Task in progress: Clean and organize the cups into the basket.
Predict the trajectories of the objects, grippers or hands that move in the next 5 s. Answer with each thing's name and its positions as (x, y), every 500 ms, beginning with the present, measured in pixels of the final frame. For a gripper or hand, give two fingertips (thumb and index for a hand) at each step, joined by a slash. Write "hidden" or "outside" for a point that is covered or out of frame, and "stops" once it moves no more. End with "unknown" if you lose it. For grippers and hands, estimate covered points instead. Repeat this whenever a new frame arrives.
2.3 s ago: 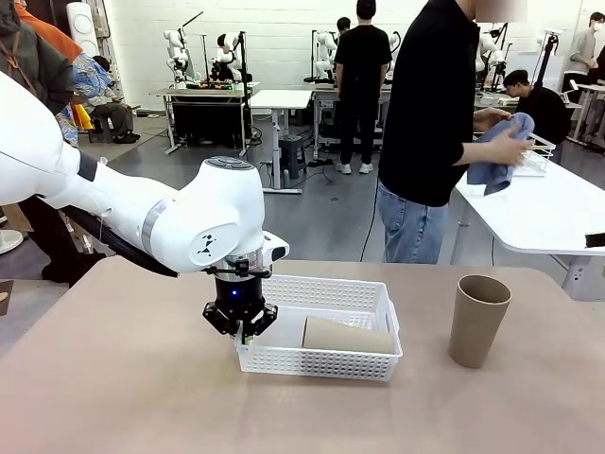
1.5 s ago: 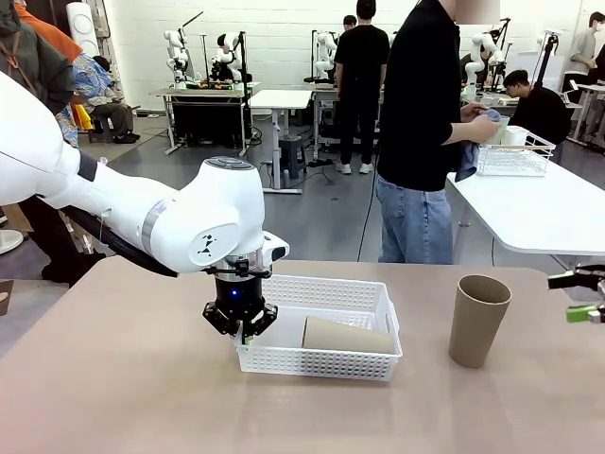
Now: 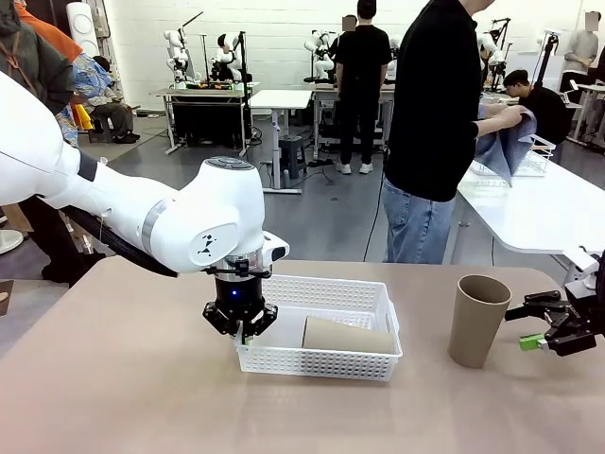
brown cup: (479, 320) (479, 320) (479, 320) (479, 320) (478, 320) (479, 320) (480, 320) (480, 303) (478, 268) (461, 254) (437, 258)
blue cloth: (505, 144) (501, 142) (515, 127) (522, 118) (517, 117) (514, 117) stops
hand on the left: (505, 107)/(509, 113) (500, 109)/(505, 113) (502, 97)/(509, 102) (501, 90)/(510, 94) (494, 94)/(504, 96) (495, 91)/(505, 90) (495, 89)/(506, 85) (495, 87)/(506, 82) (495, 86)/(506, 79) (496, 85)/(506, 75) (496, 84)/(507, 72)
hand on the right: (518, 107)/(526, 113) (514, 107)/(518, 115) (514, 90)/(521, 99) (510, 87)/(522, 95) (506, 100)/(520, 105) (504, 99)/(518, 105) (502, 99)/(516, 104) stops
robot's right gripper: (506, 317)/(520, 344) (504, 316)/(517, 343) (499, 308)/(509, 339) (485, 312)/(496, 344) (472, 316)/(484, 348) (460, 320)/(472, 352) (456, 328)/(461, 339) (462, 314)/(472, 339) (454, 268)/(463, 296) (457, 259)/(463, 285) (450, 263)/(458, 292)

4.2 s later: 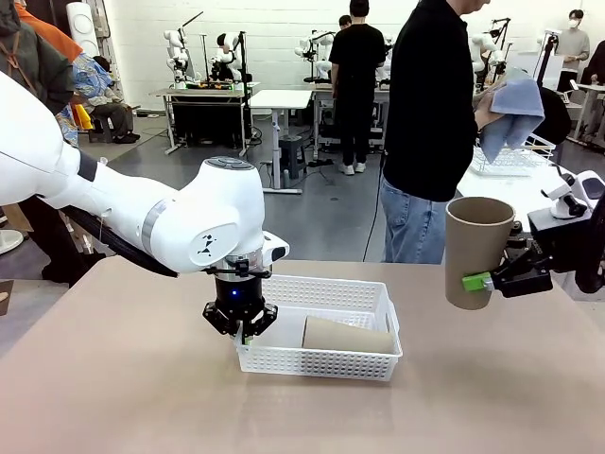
brown cup: (476, 252) (452, 255) (427, 259) (399, 266) (369, 261) (351, 258) (348, 264) (347, 280) (344, 291) (339, 308) (340, 311)
blue cloth: (511, 114) (512, 115) (512, 115) hidden hidden (510, 125) (512, 132) (509, 137) (506, 138) (508, 136) hidden
hand on the right: (498, 95)/(513, 101) (499, 95)/(514, 102) (500, 95)/(514, 103) outside outside outside outside (510, 98)/(522, 106) (510, 102)/(520, 110) (511, 102)/(521, 110) outside
robot's right gripper: (456, 258)/(463, 285) (455, 259)/(462, 286) (428, 266)/(439, 297) (403, 278)/(418, 306) (373, 263)/(382, 290) (354, 259)/(359, 283) (350, 269)/(353, 291) (350, 286)/(354, 307) (347, 295)/(352, 318) (351, 297)/(358, 323) (346, 286)/(354, 313)

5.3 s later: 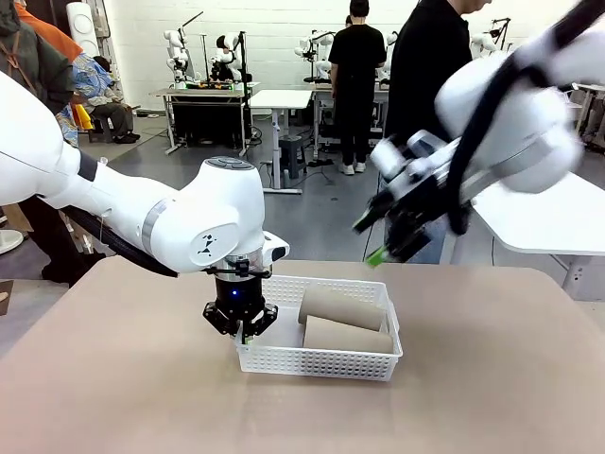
light green cup: hidden (495, 127) (506, 137) (467, 255) (478, 305) (483, 325) stops
blue cloth: hidden (511, 145) (507, 153) (504, 162) (503, 160) (496, 151) (487, 140) (482, 139) (486, 141) (497, 146) (513, 152)
hand on the left: outside (506, 112)/(514, 118) (510, 113)/(512, 121) (516, 133)/(506, 138) (513, 133)/(503, 137) (505, 124)/(500, 130) (493, 111)/(496, 119) (487, 108)/(492, 114) (491, 109)/(495, 115) (500, 111)/(500, 119) (516, 107)/(508, 118)
hand on the right: outside (516, 106)/(529, 112) (526, 121)/(544, 131) (485, 223)/(477, 254) (492, 260)/(478, 279) (500, 208)/(490, 221) (504, 117)/(502, 129) (495, 112)/(497, 124) (504, 113)/(508, 124) (524, 117)/(530, 126) (543, 119)/(550, 128)
robot's right gripper: (358, 232)/(369, 263) (526, 223)/(539, 268) outside outside outside outside outside outside (579, 308)/(595, 339) (546, 326)/(562, 354) (527, 326)/(542, 354)

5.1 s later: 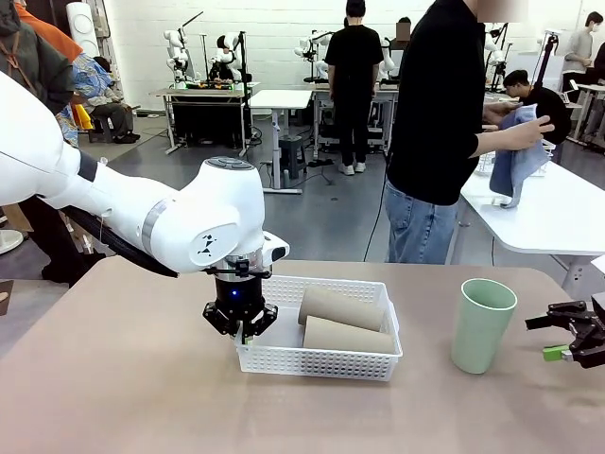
light green cup: (483, 325) (483, 325) (483, 325) (483, 325) (481, 325) (479, 325) (476, 326) (482, 311) (497, 260) (497, 256) (497, 246)
blue cloth: (517, 153) (511, 149) (531, 173) (550, 197) (545, 199) (540, 201) (539, 201) (540, 202) (532, 201) (528, 187) (543, 200)
hand on the left: (521, 105)/(511, 115) (529, 97)/(522, 106) outside outside outside (497, 171)/(501, 180) (493, 174)/(500, 176) (501, 176)/(511, 178) outside outside outside
hand on the right: (547, 118)/(553, 128) (554, 134)/(554, 151) (579, 159)/(579, 169) (603, 184)/(603, 187) (579, 193)/(579, 201) (554, 202)/(553, 214) (542, 208)/(544, 220) (542, 196)/(549, 206) (527, 180)/(522, 191) (544, 166)/(542, 177) (560, 196)/(556, 206)
robot's right gripper: (528, 326)/(542, 354) (525, 326)/(540, 355) (499, 329)/(515, 360) (487, 330)/(503, 361) (473, 327)/(490, 358) (456, 331)/(473, 362) (452, 335)/(467, 361) (456, 319)/(468, 345) (467, 273)/(477, 301) (467, 271)/(477, 299) (464, 260)/(479, 294)

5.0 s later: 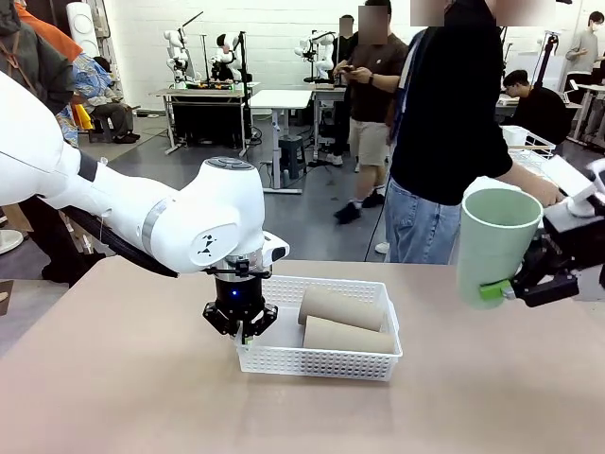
light green cup: (497, 246) (457, 261) (418, 276) (384, 286) (383, 287) (372, 291) (361, 293) (349, 294) (347, 295) (351, 297) (350, 301)
hand on the right: (560, 196)/(556, 206) (517, 210)/(517, 218) (475, 224)/(478, 229) (440, 237)/(446, 242) (439, 231)/(445, 236) outside outside (441, 259)/(452, 264) (442, 253)/(453, 258) stops
robot's right gripper: (464, 260)/(479, 294) (442, 250)/(457, 279) (422, 286)/(433, 308) (399, 298)/(412, 317) (398, 298)/(411, 317) (391, 302)/(404, 321) (372, 303)/(380, 321) (363, 301)/(369, 320) (362, 300)/(366, 321) (367, 302)/(371, 323) (369, 300)/(373, 324)

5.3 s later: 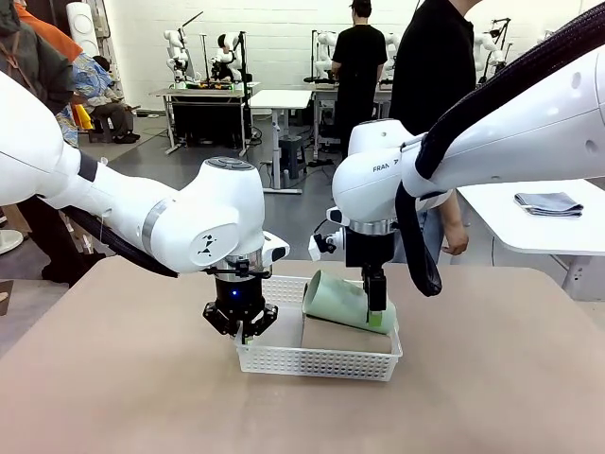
robot's right gripper: (370, 299)/(374, 323) (384, 254)/(384, 280) (475, 251)/(472, 273) (488, 273)/(485, 291) (487, 270)/(483, 289) (487, 270)/(483, 289) (487, 270)/(483, 289) (488, 272)/(485, 288) (544, 288)/(549, 281) outside outside

